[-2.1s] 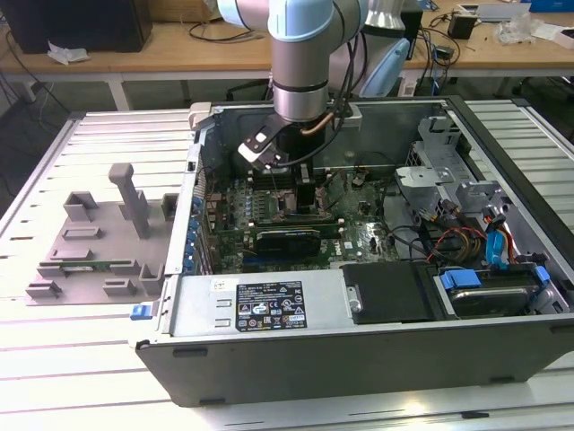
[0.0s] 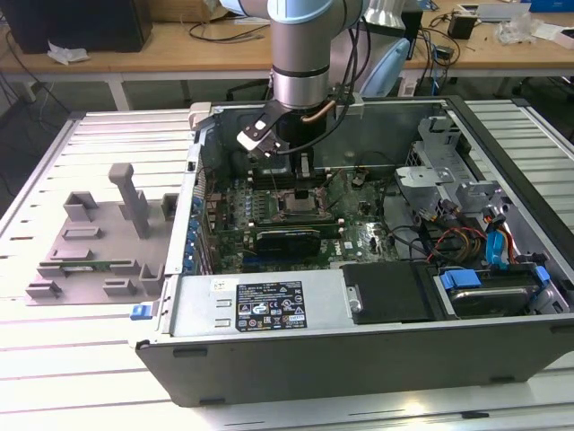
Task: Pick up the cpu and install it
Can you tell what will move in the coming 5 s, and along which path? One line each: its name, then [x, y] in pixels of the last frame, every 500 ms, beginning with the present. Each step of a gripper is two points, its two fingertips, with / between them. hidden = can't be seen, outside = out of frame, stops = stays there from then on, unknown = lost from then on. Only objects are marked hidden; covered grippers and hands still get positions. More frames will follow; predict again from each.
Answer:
gripper: [301, 198]/[301, 198] [301, 199]/[301, 199] [301, 203]/[301, 203] [301, 204]/[301, 204] [301, 202]/[301, 202] [302, 192]/[302, 192] [303, 178]/[302, 178] stops

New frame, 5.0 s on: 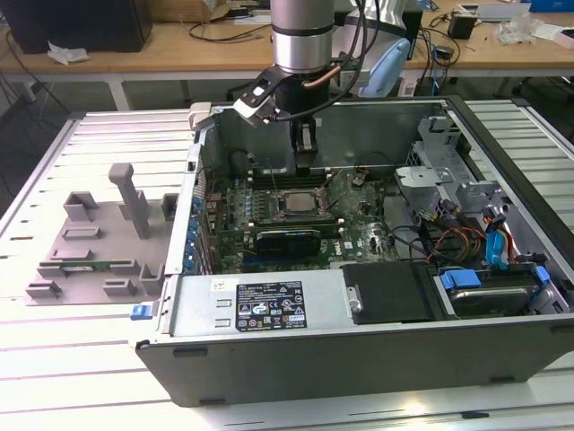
gripper: [303, 177]/[303, 177] [303, 173]/[303, 173] [303, 172]/[303, 171] [304, 171]/[303, 171] [310, 171]/[310, 171] [315, 171]/[315, 171] [322, 171]/[322, 171] [329, 171]/[329, 170] [338, 170]/[338, 170] [343, 170]/[343, 170] [352, 171]/[352, 171]

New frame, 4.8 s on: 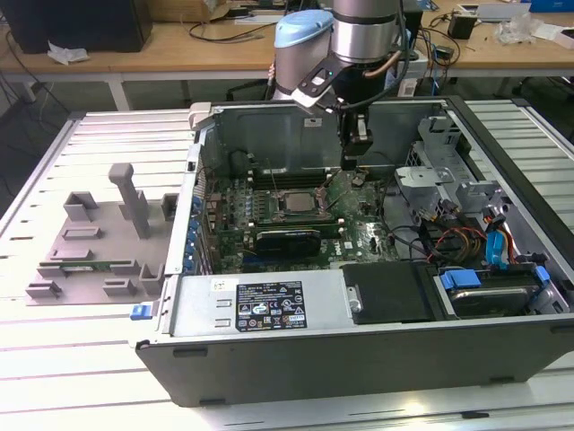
metal CPU socket load plate: [333, 190] [333, 190] [333, 190] [333, 190] [333, 190] [333, 190] [333, 190] [328, 189] [322, 188] [316, 192] [310, 195]
gripper: [348, 170]/[348, 170] [355, 172]/[355, 172] [358, 174]/[358, 174] [359, 176]/[359, 176] [358, 182]/[358, 182] [358, 182]/[357, 182] [354, 183]/[354, 182] [348, 183]/[348, 183] [341, 183]/[341, 183] [331, 183]/[331, 183] [323, 183]/[323, 183]

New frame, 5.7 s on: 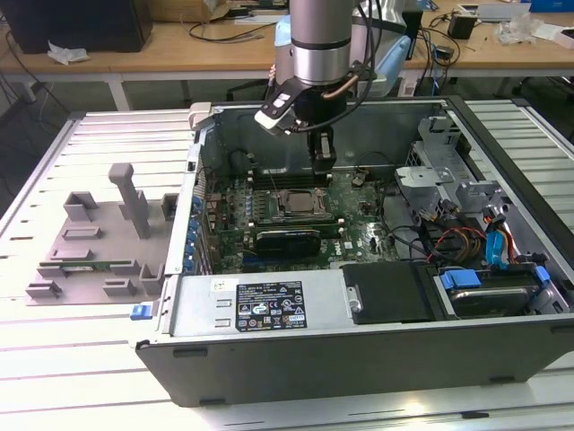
gripper: [319, 183]/[319, 183] [314, 185]/[314, 185] [312, 186]/[312, 186] [308, 190]/[308, 190] [303, 192]/[303, 192] [303, 192]/[303, 192] stops

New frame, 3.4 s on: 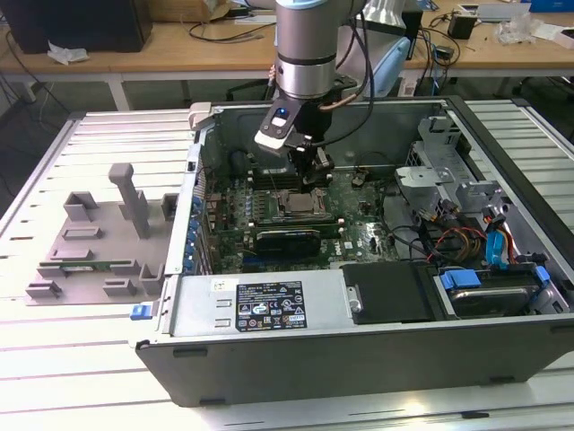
gripper: [305, 192]/[305, 192] [306, 192]/[306, 191] [307, 191]/[307, 191] [308, 191]/[307, 191] [308, 190]/[308, 190] [308, 190]/[308, 190] [309, 189]/[308, 189] [309, 190]/[308, 190] [301, 193]/[301, 193] [295, 196]/[295, 196] [290, 199]/[290, 199]

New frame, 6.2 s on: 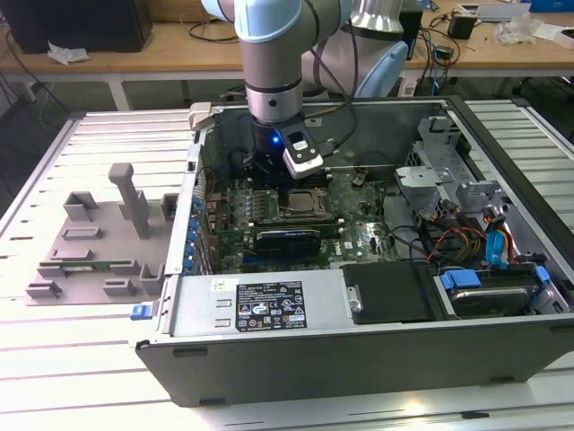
gripper: [284, 203]/[284, 203] [284, 203]/[284, 203] [284, 203]/[284, 203] [284, 204]/[284, 204] [284, 204]/[284, 204] [284, 201]/[284, 201] [284, 196]/[284, 196] [291, 195]/[291, 195] [301, 195]/[301, 195] stops

